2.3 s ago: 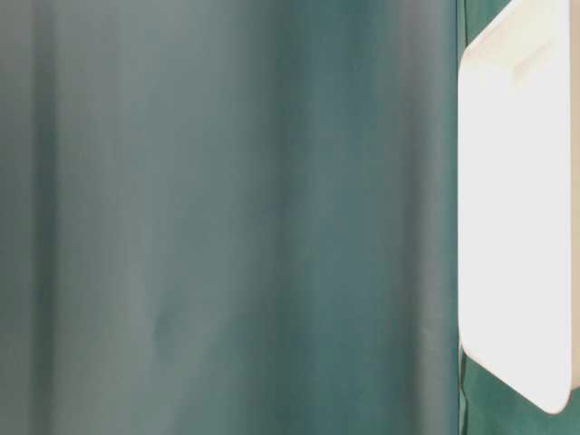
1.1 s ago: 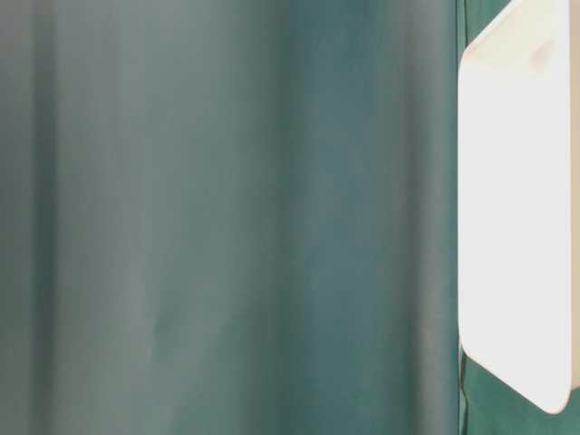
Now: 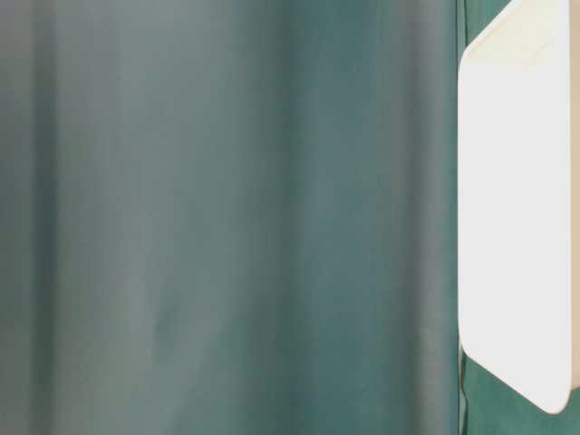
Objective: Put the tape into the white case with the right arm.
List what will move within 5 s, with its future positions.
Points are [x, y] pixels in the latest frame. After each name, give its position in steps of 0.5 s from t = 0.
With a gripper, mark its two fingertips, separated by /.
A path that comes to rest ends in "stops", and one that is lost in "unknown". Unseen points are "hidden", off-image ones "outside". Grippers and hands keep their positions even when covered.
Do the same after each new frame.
black robot gripper: outside outside outside outside [578, 281]/[576, 338] [578, 433]/[578, 433] outside outside outside outside outside

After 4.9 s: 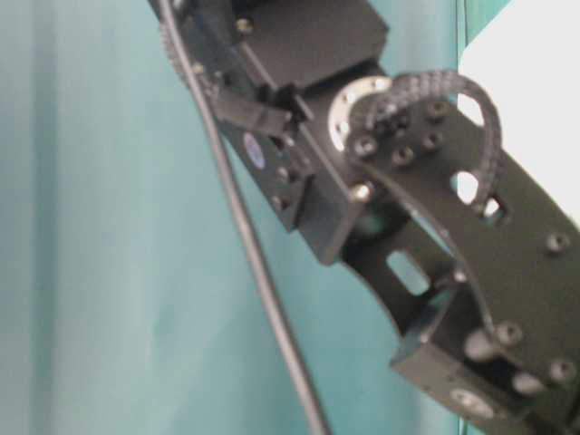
black tape roll: hidden hidden [521, 433] [465, 405] [434, 352] [437, 296] [477, 284] [503, 287] [518, 290] stops
black robot gripper: outside [578, 433]/[578, 433] [559, 433]/[546, 433] [490, 418]/[474, 411] [457, 369]/[446, 361] [458, 310]/[448, 304] [469, 295]/[448, 290] [477, 236]/[449, 233] [481, 148]/[447, 151] [477, 42]/[437, 57] outside

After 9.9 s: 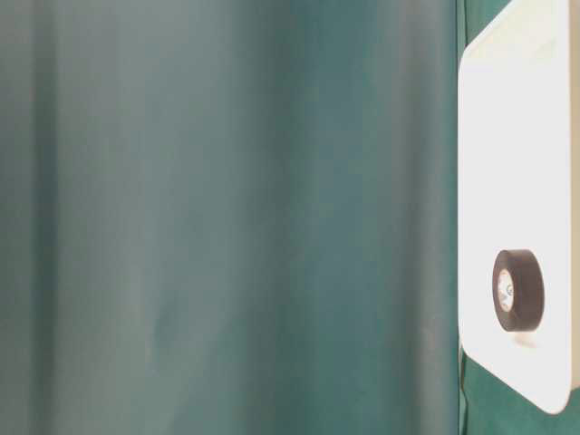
yellow tape roll: hidden [578, 39] [541, 73] [509, 76] [522, 79] [546, 84] stops
black robot gripper: outside [578, 45]/[578, 61] [532, 79]/[511, 94] [498, 84]/[481, 92] [502, 72]/[471, 82] [513, 58]/[464, 71] outside outside outside outside outside

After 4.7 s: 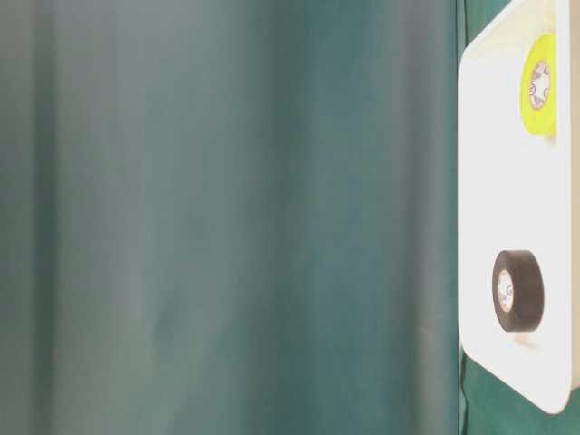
red tape roll: hidden hidden hidden hidden hidden hidden hidden hidden hidden [578, 272] [531, 248]
black robot gripper: outside outside [578, 51]/[578, 121] [578, 231]/[578, 276] [578, 252]/[578, 279] [578, 269]/[578, 290] [578, 286]/[578, 301] [578, 299]/[578, 308] [578, 277]/[578, 277] [578, 281]/[578, 276] [560, 256]/[545, 253]

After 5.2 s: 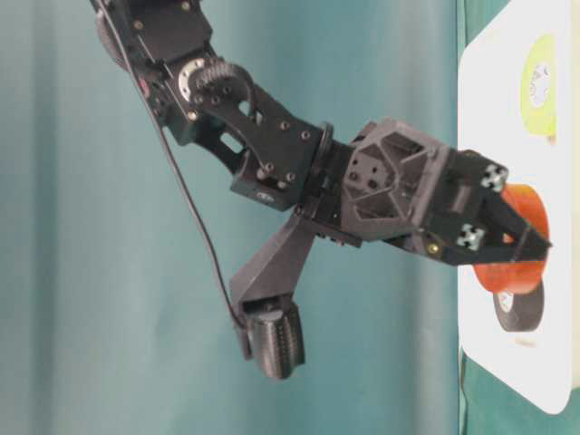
red tape roll: [510, 238] [500, 214] [498, 219] [545, 206] stops
black robot gripper: [551, 246]/[530, 243] [536, 223]/[518, 221] [534, 229]/[516, 226] [554, 220]/[516, 217] [500, 143]/[467, 146] [487, 64]/[450, 70] outside outside outside outside [539, 96]/[478, 142]

